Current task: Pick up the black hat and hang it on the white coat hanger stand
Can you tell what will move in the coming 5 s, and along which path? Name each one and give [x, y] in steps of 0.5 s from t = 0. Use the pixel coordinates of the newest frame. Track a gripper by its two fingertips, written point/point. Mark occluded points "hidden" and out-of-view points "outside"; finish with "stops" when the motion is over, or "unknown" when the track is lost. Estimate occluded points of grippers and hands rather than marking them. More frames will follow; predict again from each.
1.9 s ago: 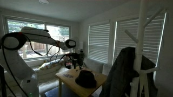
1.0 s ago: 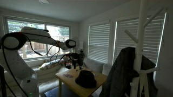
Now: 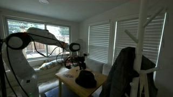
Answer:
black hat: [86, 79] [86, 79] [86, 79] [86, 80] [86, 80] [86, 80] [86, 79] [86, 78] [92, 73] [99, 66] [100, 64]
gripper: [84, 72]/[81, 70] [85, 73]/[84, 69] [85, 75]/[86, 71] [84, 76]/[85, 73] [85, 76]/[85, 75] [87, 75]/[87, 75] [87, 72]/[87, 71] [87, 72]/[87, 72] [91, 69]/[91, 69] [96, 58]/[96, 58] [97, 53]/[97, 54]

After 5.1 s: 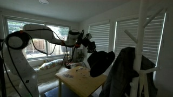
black hat: [100, 63] [104, 56] [109, 41] [110, 37] [111, 34] [112, 25] [115, 16] [118, 15] [119, 14] [120, 13] [119, 15]
gripper: [97, 53]/[97, 54] [99, 48]/[99, 49] [103, 34]/[102, 35] [104, 28]/[104, 29] [104, 29]/[104, 30] [104, 21]/[104, 22] [107, 11]/[107, 12] [108, 10]/[108, 11] [108, 7]/[108, 8] [110, 7]/[111, 7] [111, 7]/[111, 8]

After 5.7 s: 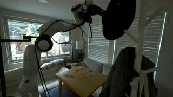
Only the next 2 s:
black hat: [119, 18] [119, 26] [122, 34] [126, 41] [129, 49]
gripper: [107, 13]/[107, 13] [108, 21]/[108, 22] [110, 23]/[110, 23] [112, 25]/[113, 26] [109, 23]/[111, 27]

